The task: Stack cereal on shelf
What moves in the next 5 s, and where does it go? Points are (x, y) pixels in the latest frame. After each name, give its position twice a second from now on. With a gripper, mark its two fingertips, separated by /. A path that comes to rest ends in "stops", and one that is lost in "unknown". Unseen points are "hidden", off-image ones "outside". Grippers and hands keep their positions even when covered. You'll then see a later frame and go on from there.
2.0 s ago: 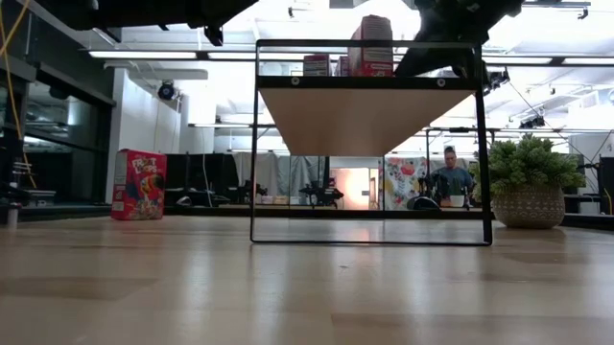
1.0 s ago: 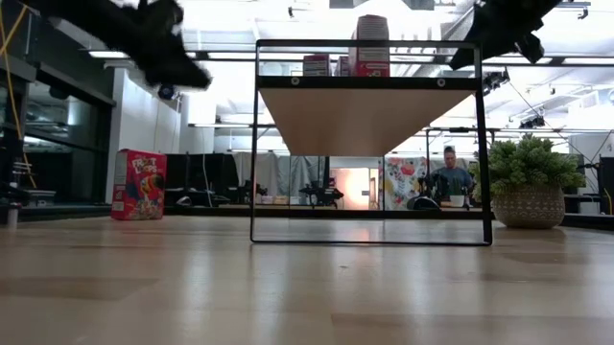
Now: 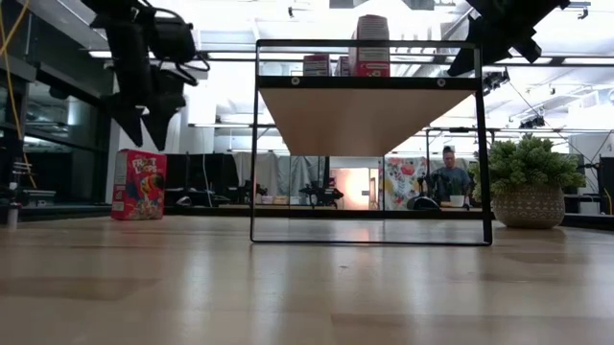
red Froot Loops cereal box: (139, 185) (139, 185) (139, 184) (167, 141) (232, 46) (285, 27) (304, 44) (308, 51) (312, 59) stops
robot's left gripper: (142, 143)/(161, 148) (138, 161)/(157, 162) (132, 171)/(147, 173) (137, 143)/(145, 141) (197, 13)/outside (278, 20)/(281, 9) (295, 49)/(297, 44) (300, 53)/(303, 47) (285, 40)/(288, 31) (279, 6)/(282, 3) (260, 67)/(260, 67)
robot's right gripper: (449, 75)/(449, 75) (444, 90)/(444, 90) (443, 92)/(443, 92) (443, 92)/(443, 92) (443, 92)/(443, 92) (443, 93)/(443, 93) (443, 93)/(443, 93) (443, 93)/(443, 93) (443, 93)/(443, 93) (445, 95)/(445, 95) (448, 98)/(448, 98)

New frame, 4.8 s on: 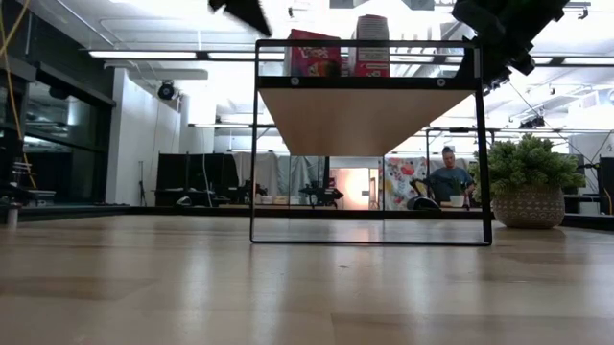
robot's left gripper: (271, 32)/(271, 32) (275, 90)/(275, 90) (289, 92)/(289, 92) (292, 78)/(292, 78) (295, 63)/(295, 63) (298, 56)/(298, 56) (258, 2)/(258, 2) (206, 45)/(206, 45) (168, 57)/(168, 57) (152, 69)/(152, 69) (153, 77)/(153, 77)
robot's right gripper: (448, 98)/(448, 98) (447, 97)/(447, 97) (447, 97)/(447, 97) (446, 96)/(446, 96) (446, 96)/(446, 96) (446, 96)/(446, 96) (448, 98)/(448, 98) (450, 100)/(450, 100) (452, 101)/(452, 101) (466, 90)/(466, 90) (456, 94)/(456, 94)

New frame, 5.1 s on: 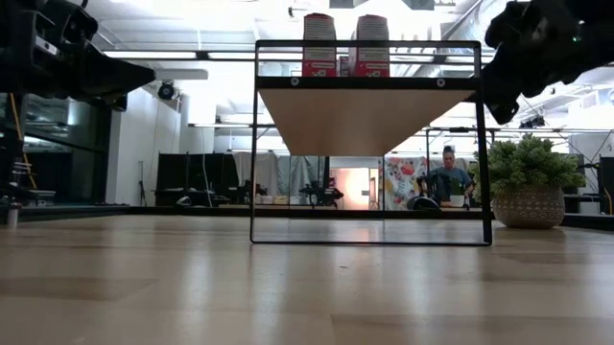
robot's right gripper: (452, 94)/(452, 94) (477, 92)/(477, 92) (477, 119)/(477, 119) stops

